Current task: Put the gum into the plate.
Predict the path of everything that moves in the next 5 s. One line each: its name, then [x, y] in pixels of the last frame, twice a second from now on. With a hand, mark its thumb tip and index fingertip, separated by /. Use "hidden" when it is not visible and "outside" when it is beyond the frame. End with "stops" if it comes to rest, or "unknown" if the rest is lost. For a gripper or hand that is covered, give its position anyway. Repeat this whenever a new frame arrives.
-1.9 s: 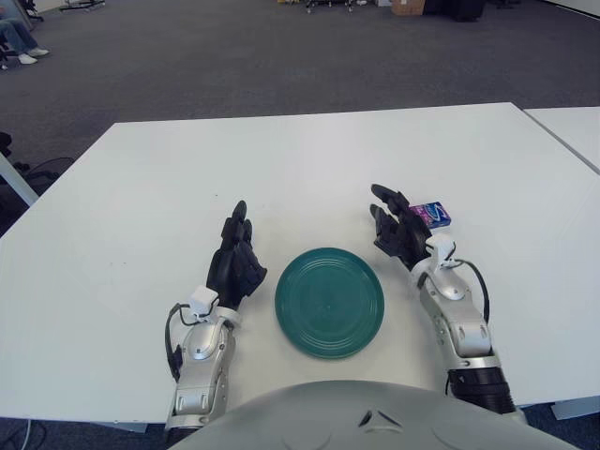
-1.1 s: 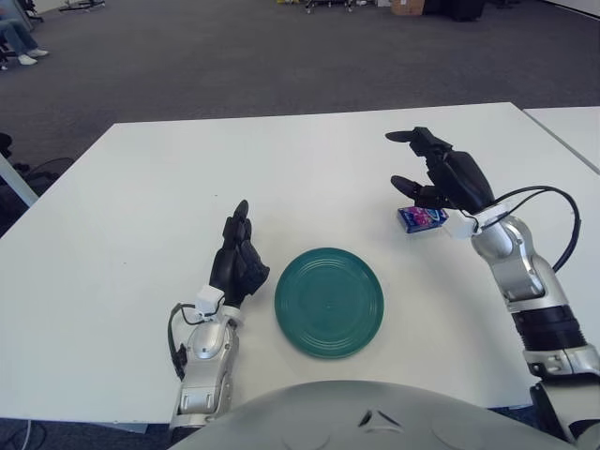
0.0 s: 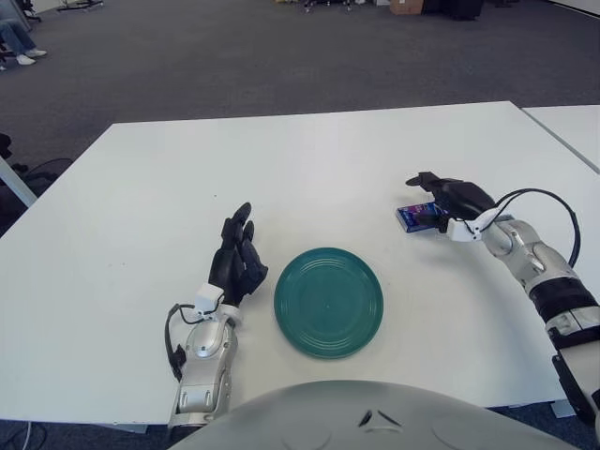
blue and pink gum pack: [424, 217] [424, 217] [424, 216] [424, 215] [425, 215] [425, 212] [426, 210] [425, 208] [423, 206] [402, 177] [379, 204]
right robot hand: [415, 217]/[407, 183] [414, 231]/[401, 193] [418, 231]/[404, 195] [422, 231]/[407, 196] [427, 232]/[410, 198] [425, 228]/[411, 196] [424, 225]/[413, 195] [422, 223]/[413, 194] [421, 222]/[411, 192] [401, 195]/[388, 163] [383, 222]/[362, 191]

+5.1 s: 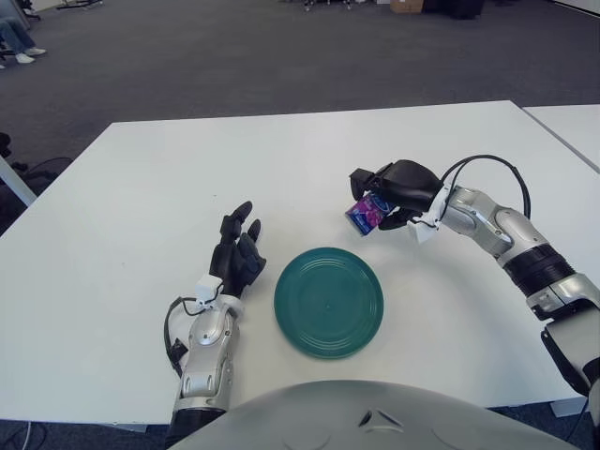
blue and pink gum pack: [374, 209] [343, 227] [343, 261] [328, 289] [321, 293] [315, 291] [310, 290] stops
right robot hand: [380, 227]/[357, 197] [356, 243]/[323, 216] [361, 272]/[322, 249] [348, 295]/[306, 278] [338, 294]/[296, 270] [329, 287]/[287, 253] [323, 279]/[281, 234] [326, 264]/[291, 209] [334, 243]/[309, 187] [361, 203]/[359, 173] [385, 199]/[389, 178]

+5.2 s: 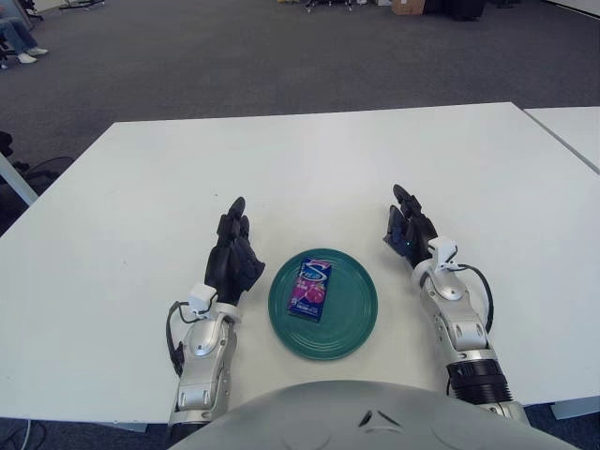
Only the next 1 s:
left robot hand: [245, 217]/[242, 198] [242, 218]/[238, 199] [240, 232]/[234, 211]

